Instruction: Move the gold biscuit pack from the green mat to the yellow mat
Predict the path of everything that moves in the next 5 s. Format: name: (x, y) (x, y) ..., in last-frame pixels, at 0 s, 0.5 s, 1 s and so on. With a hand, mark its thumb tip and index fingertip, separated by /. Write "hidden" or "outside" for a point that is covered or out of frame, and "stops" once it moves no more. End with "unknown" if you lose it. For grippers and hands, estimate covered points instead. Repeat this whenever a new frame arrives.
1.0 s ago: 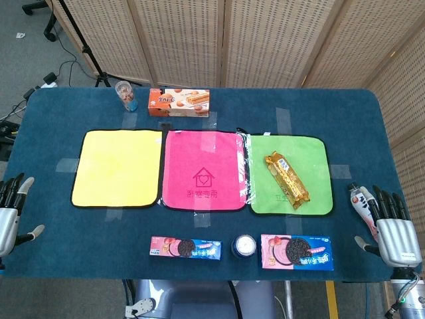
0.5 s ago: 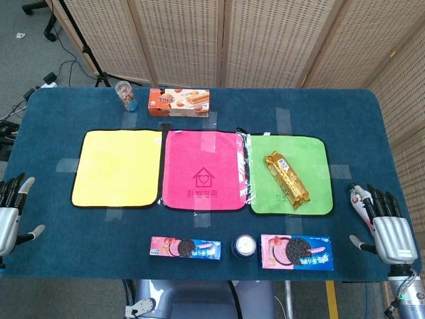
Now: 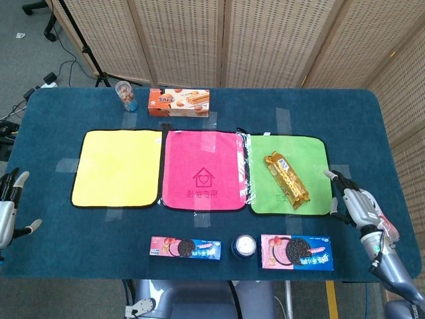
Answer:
gold biscuit pack: (288, 180) (288, 180) (281, 180) (262, 179) (239, 175) (228, 175) (208, 174) (201, 170) (204, 169) stops
left robot hand: (41, 221)/(28, 173) (41, 222)/(29, 173) (39, 222)/(26, 173) (38, 221)/(22, 172) (34, 219)/(17, 171) (34, 220)/(18, 171) (34, 219)/(16, 171) (34, 219)/(17, 170) (36, 219)/(20, 170) (50, 213)/(42, 164) (87, 204)/(94, 158)
right robot hand: (335, 199)/(325, 171) (323, 194)/(312, 170) (306, 196)/(295, 175) (278, 198)/(268, 176) (254, 195)/(246, 171) (241, 195)/(233, 172) (220, 194)/(212, 171) (211, 190)/(202, 166) (224, 179)/(210, 154) (273, 178)/(266, 144) (334, 197)/(341, 152)

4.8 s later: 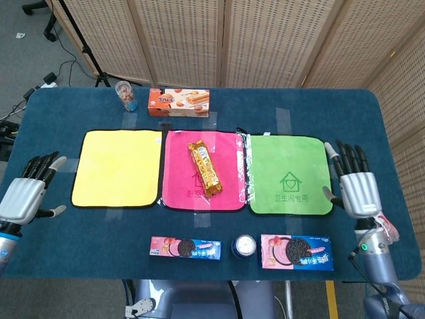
gold biscuit pack: (205, 168) (205, 168) (205, 168) (205, 168) (205, 168) (192, 167) (169, 166) (151, 165) (141, 164) (137, 164) (133, 164)
left robot hand: (64, 207)/(65, 158) (120, 200)/(137, 159) (180, 191)/(202, 160) (212, 188)/(235, 165) (213, 188)/(231, 171) (193, 185)/(209, 172) (165, 184)/(182, 170) (141, 186)/(158, 169) (127, 185)/(145, 166) (131, 183)/(149, 166) (134, 184)/(151, 169)
right robot hand: (324, 188)/(326, 144) (348, 210)/(365, 163) (359, 210)/(377, 160) (364, 207)/(385, 158) (363, 205)/(388, 158) (364, 205)/(389, 158) (363, 208)/(387, 159) (362, 212)/(382, 160) stops

